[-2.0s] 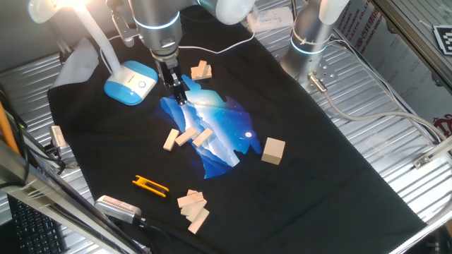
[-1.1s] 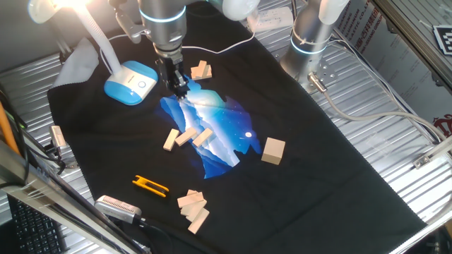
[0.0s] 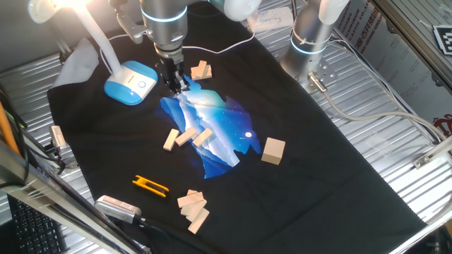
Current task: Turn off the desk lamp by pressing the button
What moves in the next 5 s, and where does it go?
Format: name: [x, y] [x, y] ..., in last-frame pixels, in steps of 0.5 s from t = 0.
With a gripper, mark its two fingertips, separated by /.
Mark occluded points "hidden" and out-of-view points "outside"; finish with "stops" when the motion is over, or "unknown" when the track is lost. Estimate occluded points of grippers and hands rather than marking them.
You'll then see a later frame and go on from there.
gripper: [175, 96]/[175, 96] [173, 99]/[173, 99] [172, 96]/[172, 96] [171, 91]/[171, 91] [172, 88]/[172, 88] [172, 87]/[172, 87] [171, 88]/[171, 88] [172, 87]/[172, 87] [171, 88]/[171, 88] [162, 90]/[162, 90] [156, 96]/[156, 96]

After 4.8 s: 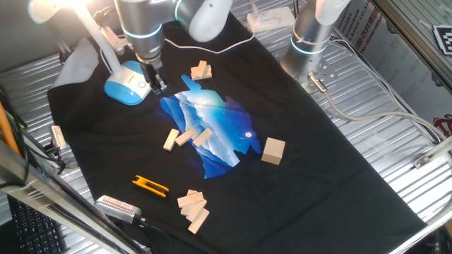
gripper: [156, 95]/[156, 95] [154, 96]/[154, 96] [151, 92]/[151, 92] [149, 93]/[149, 93] [150, 89]/[150, 89] stops

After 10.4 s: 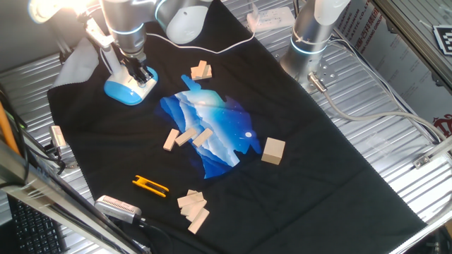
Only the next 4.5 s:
gripper: [141, 86]/[141, 86] [141, 87]/[141, 87] [141, 87]/[141, 87] [141, 87]/[141, 87] [142, 87]/[142, 87] [142, 89]/[142, 89] [143, 89]/[143, 89] [145, 91]/[145, 91] [149, 102]/[149, 102] [153, 106]/[153, 106]

